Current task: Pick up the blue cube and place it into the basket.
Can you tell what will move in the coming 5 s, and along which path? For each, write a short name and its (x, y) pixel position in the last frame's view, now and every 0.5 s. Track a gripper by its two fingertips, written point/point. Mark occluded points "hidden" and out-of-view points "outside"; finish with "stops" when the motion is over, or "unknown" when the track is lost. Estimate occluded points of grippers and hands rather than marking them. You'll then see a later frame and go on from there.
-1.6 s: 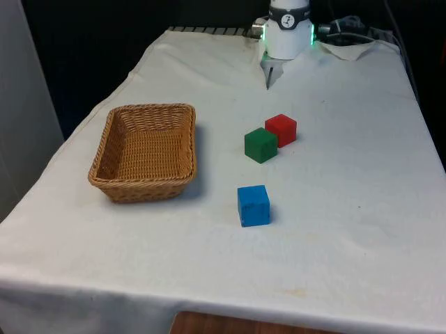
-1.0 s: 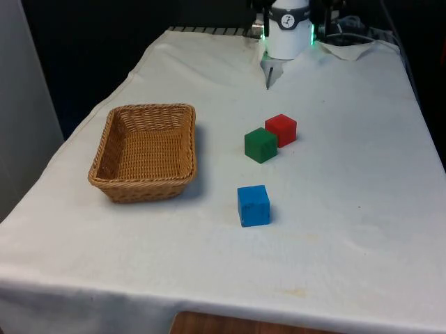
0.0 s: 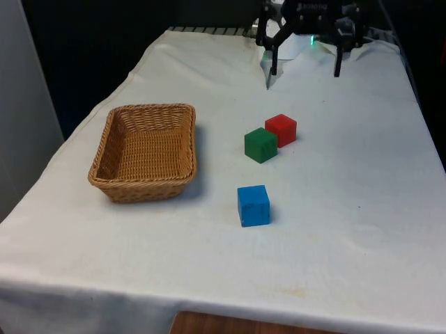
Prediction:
black two-finger gripper: (274, 74)/(337, 76) (267, 102)/(328, 104) (260, 129)/(319, 132) (255, 156)/(312, 156) (247, 175)/(305, 172) (240, 196)/(295, 189) (227, 202)/(279, 197) (236, 196)/(290, 189) (234, 200)/(288, 191) (229, 201)/(280, 189) (225, 198)/(276, 184)

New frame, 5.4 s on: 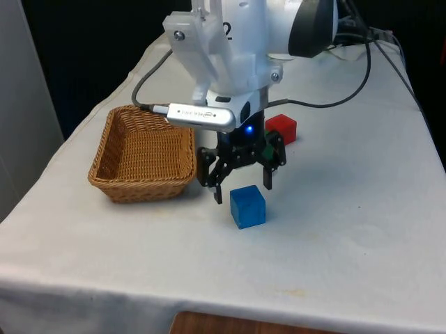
blue cube: (248, 207) (248, 207) (248, 207) (245, 203) (238, 179) (225, 151) (203, 126) (186, 106) (172, 95) (159, 98) (148, 110)
black two-finger gripper: (220, 203)/(268, 189) (224, 210)/(266, 198) (228, 217)/(264, 207) (230, 213)/(260, 204) (222, 189)/(253, 179) (208, 160)/(241, 152) (187, 135)/(220, 128) (170, 115)/(203, 109) (157, 103)/(189, 98) (144, 106)/(175, 101) (133, 117)/(163, 114)

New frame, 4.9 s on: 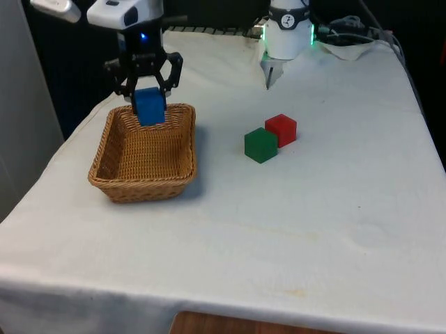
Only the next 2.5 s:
blue cube: (149, 106) (144, 124) (142, 137) (143, 149) stops
black two-finger gripper: (135, 113)/(164, 110) (130, 130)/(160, 127) (128, 143)/(158, 140) (127, 153)/(160, 151) (119, 149)/(166, 145) (116, 143)/(164, 138)

